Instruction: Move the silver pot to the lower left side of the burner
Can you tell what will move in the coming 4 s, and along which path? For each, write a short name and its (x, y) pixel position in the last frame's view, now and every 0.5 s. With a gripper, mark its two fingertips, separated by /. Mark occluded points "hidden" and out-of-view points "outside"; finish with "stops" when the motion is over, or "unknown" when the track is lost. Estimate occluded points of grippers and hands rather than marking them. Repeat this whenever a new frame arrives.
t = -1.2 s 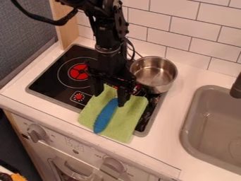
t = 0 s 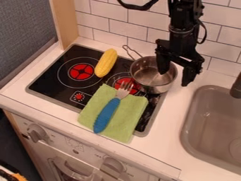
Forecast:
silver pot: (153, 74) (151, 73) (149, 72) (153, 71) (122, 66) (78, 73) (49, 83) (49, 85) (51, 88)
black robot gripper: (163, 73)/(185, 85) (163, 79)/(178, 87) (163, 81)/(169, 86) (168, 76)/(173, 81) (136, 68)/(142, 73) (92, 74)/(98, 79) (64, 85)/(70, 89) (64, 85)/(74, 90) (65, 82)/(83, 87)

